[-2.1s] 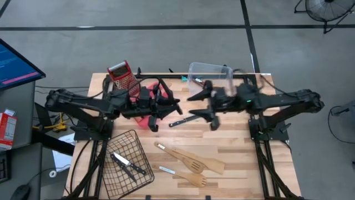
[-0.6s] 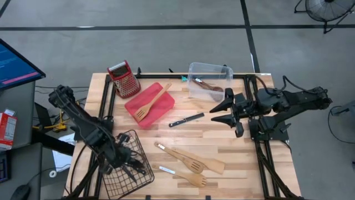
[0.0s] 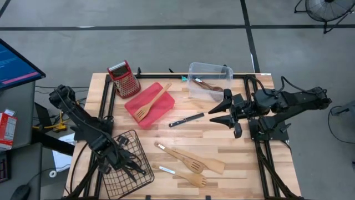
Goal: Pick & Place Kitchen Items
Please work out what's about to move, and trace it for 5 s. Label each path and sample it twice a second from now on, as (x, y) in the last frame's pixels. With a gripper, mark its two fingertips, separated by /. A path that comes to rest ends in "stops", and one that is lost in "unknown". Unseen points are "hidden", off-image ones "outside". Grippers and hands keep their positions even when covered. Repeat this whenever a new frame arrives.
black knife sheath: (195, 117) (195, 117) (195, 117) (195, 117) (195, 117) hidden hidden hidden hidden hidden (199, 124)
robot's left gripper: (119, 158)/(118, 161) (122, 161)/(120, 163) (123, 160)/(121, 163) (126, 160)/(123, 165) (131, 166)/(126, 176) (141, 160)/(137, 169) (145, 125)/(143, 135) (146, 122)/(146, 131) stops
robot's right gripper: (209, 120)/(208, 112) (209, 120)/(208, 112) (209, 120)/(208, 113) (210, 120)/(208, 112) (209, 121)/(207, 109) (193, 123)/(194, 113) (187, 132)/(187, 122) (181, 130)/(179, 122) (183, 127)/(183, 123) (184, 129)/(184, 129) (182, 127)/(182, 127)

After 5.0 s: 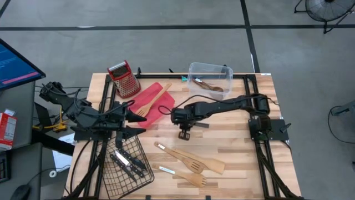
black riveted-handle knife: (189, 122) (189, 122) (189, 122) (189, 122) (189, 122) (189, 122) (189, 122) (189, 122) (189, 124) (190, 125) (184, 117)
robot's left gripper: (147, 120)/(146, 130) (147, 120)/(146, 130) (147, 120)/(146, 129) (145, 113)/(143, 124) (144, 106)/(143, 117) stops
robot's right gripper: (182, 127)/(182, 127) (181, 119)/(181, 119) (184, 113)/(184, 113) (198, 110)/(198, 110) (190, 114)/(191, 107) (184, 126)/(184, 119) (183, 127)/(184, 118) (180, 124)/(181, 116) (180, 124)/(182, 119) (182, 124)/(182, 122) (173, 113)/(174, 112)

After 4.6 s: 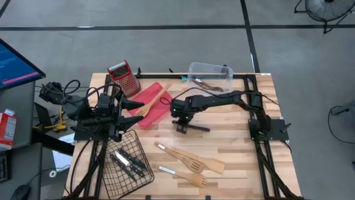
black riveted-handle knife: (190, 126) (183, 115) (186, 109) (199, 101) (221, 103) (235, 103) (233, 108) (214, 107) (194, 113) (202, 120) (193, 125)
black knife sheath: (200, 128) (193, 122) (194, 119) (200, 113) (216, 114) (227, 111) (225, 116) (210, 117) (195, 125) (206, 131) (197, 134)
robot's left gripper: (144, 105)/(143, 116) (144, 106)/(143, 118) (144, 108)/(142, 120) (141, 100)/(139, 111) (140, 94)/(137, 105) (141, 90)/(137, 101) (139, 99)/(132, 112) (146, 108)/(139, 120) (161, 121)/(157, 133) (170, 122)/(166, 136) (178, 127)/(175, 141)
robot's right gripper: (180, 123)/(181, 121) (173, 111)/(173, 109) (179, 102)/(179, 100) (197, 93)/(196, 90) (225, 96)/(223, 93) (247, 91)/(245, 87) (258, 109)/(255, 105) (215, 100)/(214, 96) (188, 107)/(188, 104) (201, 115)/(202, 112) (192, 123)/(193, 120)

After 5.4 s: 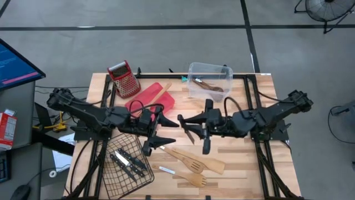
black riveted-handle knife: (186, 129) (182, 132) (178, 132) (175, 128) (176, 129) (175, 125) (175, 125) (176, 125) (177, 121) (175, 117) (168, 123)
black knife sheath: (190, 137) (184, 140) (180, 140) (177, 137) (181, 141) (177, 159) stops
robot's left gripper: (179, 127)/(176, 141) (180, 124)/(177, 137) (180, 125)/(176, 139) (182, 125)/(180, 137) (181, 127)/(181, 129) (181, 126)/(181, 129) (182, 126)/(181, 128) (181, 126)/(180, 129) (181, 124)/(180, 127) (179, 116)/(179, 118) (170, 124)/(170, 126)
robot's right gripper: (182, 124)/(183, 121) (179, 129)/(179, 125) (175, 128)/(175, 124) (172, 124)/(172, 121) (171, 124)/(171, 120) (171, 122)/(172, 117) (181, 123)/(181, 117) (182, 128)/(182, 121) (194, 136)/(194, 124) (205, 138)/(207, 131) (206, 146)/(209, 141)

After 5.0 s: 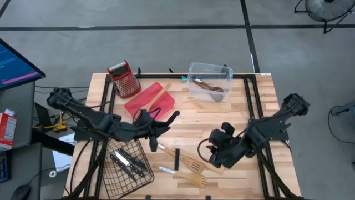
black riveted-handle knife: (168, 123) (155, 148) (139, 168) (130, 172) (128, 170) (127, 168) stops
robot's left gripper: (170, 124)/(170, 126) (156, 144)/(157, 146) (141, 167)/(141, 170) (129, 173)/(128, 175) (123, 172)/(122, 174) (128, 165)/(127, 166) (129, 165)/(128, 167) (129, 165)/(128, 168) (127, 167)/(124, 173) (135, 166)/(133, 172) (162, 136)/(161, 144)
robot's right gripper: (206, 146)/(209, 141) (203, 149)/(205, 145) (203, 151)/(205, 147) (201, 148)/(204, 144) (200, 146)/(202, 142) (199, 146)/(202, 142) (199, 147)/(202, 143) (199, 147)/(201, 143) (198, 148)/(202, 141) (198, 148)/(203, 140) (204, 150)/(208, 142)

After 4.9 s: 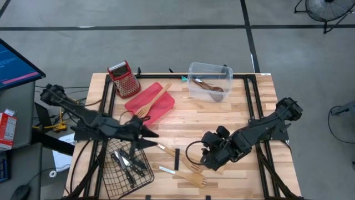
slotted wooden spatula: (180, 157) (180, 157) (180, 157) (180, 157) (180, 157) (180, 157) (182, 156) (190, 153) (196, 151) (195, 146) (191, 141)
flat wooden spatula: (200, 159) (200, 159) (200, 159) (200, 159) (200, 159) (200, 159) (202, 157) (206, 155) stops
robot's left gripper: (158, 137)/(157, 144) (175, 141)/(174, 149) (173, 139)/(172, 147) (171, 141)/(169, 149) (169, 146)/(166, 153) (168, 147)/(165, 153) (167, 147)/(167, 148) (175, 145)/(174, 147) (181, 145)/(180, 146) (185, 130)/(185, 132) (172, 114)/(172, 114)
robot's right gripper: (202, 149)/(206, 142) (208, 154)/(212, 147) (211, 159)/(215, 152) (211, 157)/(215, 150) (212, 157)/(216, 151) (212, 157)/(216, 151) (213, 156)/(217, 149) (215, 155)/(219, 149) (225, 149)/(228, 143) (230, 144)/(232, 138) (230, 135)/(233, 129)

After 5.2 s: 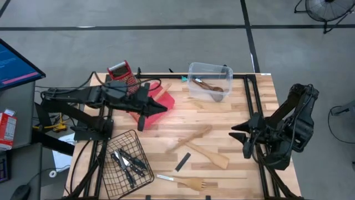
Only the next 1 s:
robot's left gripper: (168, 109)/(168, 109) (187, 116)/(187, 120) (192, 123)/(194, 132)

